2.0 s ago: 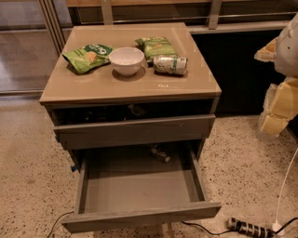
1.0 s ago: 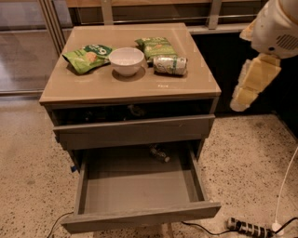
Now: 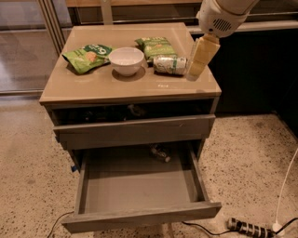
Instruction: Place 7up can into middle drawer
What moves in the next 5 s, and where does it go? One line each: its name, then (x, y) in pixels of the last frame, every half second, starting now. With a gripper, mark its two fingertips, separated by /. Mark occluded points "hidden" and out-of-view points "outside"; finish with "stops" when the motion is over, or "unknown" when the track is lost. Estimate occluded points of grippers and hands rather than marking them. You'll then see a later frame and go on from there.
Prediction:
robot gripper with yellow fingers: (191, 78)/(197, 19) (188, 76)/(195, 19) (181, 72)/(190, 20) (178, 69)/(183, 21) (174, 66)/(177, 22) (171, 68)/(173, 27) (167, 74)/(169, 34) (166, 73)/(169, 36) (165, 71)/(168, 38) (166, 75)/(168, 42) (166, 79)/(169, 46)

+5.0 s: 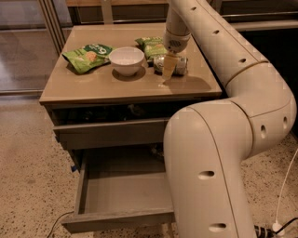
silver and green 7up can: (170, 65) (170, 65) (170, 66) (170, 66) (170, 66) (183, 57) (196, 51) (199, 66) (195, 79) (192, 82) (184, 97)
robot gripper with yellow fingers: (166, 79)/(169, 46) (167, 81)/(170, 49) (169, 77)/(171, 58) (169, 77)/(171, 58) (169, 77)/(171, 58) (180, 69)/(183, 48) (192, 65)/(196, 41) (192, 80)/(200, 56) (186, 92)/(197, 69) (183, 95)/(194, 72) (176, 110)/(186, 88)

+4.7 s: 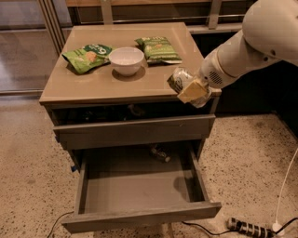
silver and green 7up can: (189, 87) (181, 102) (174, 116) (167, 130) (166, 137) (163, 145) (161, 152) (160, 159) (160, 165) (157, 172) (154, 175)
robot gripper with yellow fingers: (181, 100)/(192, 78) (173, 115)/(184, 93) (167, 129)/(176, 107) (162, 143)/(170, 120) (160, 149)/(168, 127) (158, 157)/(164, 135) (157, 164)/(163, 142) (157, 170)/(162, 148) (157, 176)/(161, 155) (154, 182)/(158, 161) (151, 185)/(154, 164)

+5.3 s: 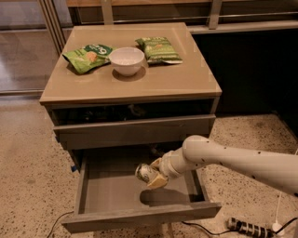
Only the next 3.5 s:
silver and green 7up can: (152, 176) (148, 177) (147, 181) (147, 183) stops
robot gripper with yellow fingers: (149, 186)/(152, 165) (146, 188)/(149, 167) (146, 191)/(148, 170) (146, 193)/(148, 173) stops

